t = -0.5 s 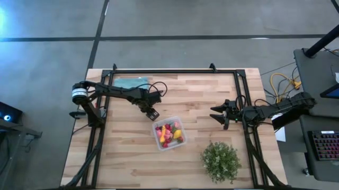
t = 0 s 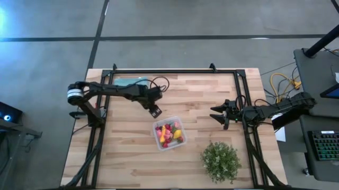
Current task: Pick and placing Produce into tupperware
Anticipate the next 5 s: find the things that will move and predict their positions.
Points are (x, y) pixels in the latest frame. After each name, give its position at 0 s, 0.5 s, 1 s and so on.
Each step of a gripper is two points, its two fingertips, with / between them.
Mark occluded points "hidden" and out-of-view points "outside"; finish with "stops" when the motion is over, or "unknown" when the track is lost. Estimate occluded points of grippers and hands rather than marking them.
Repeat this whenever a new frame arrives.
robot's left gripper: (153, 108)/(155, 111) (160, 125)/(162, 129) (164, 121)/(166, 127) (154, 109)/(155, 116) (140, 104)/(140, 110) (131, 100)/(131, 107) (125, 99)/(125, 106) (128, 103)/(129, 110) (132, 109)/(133, 116) (134, 109)/(135, 116) (134, 110)/(135, 116)

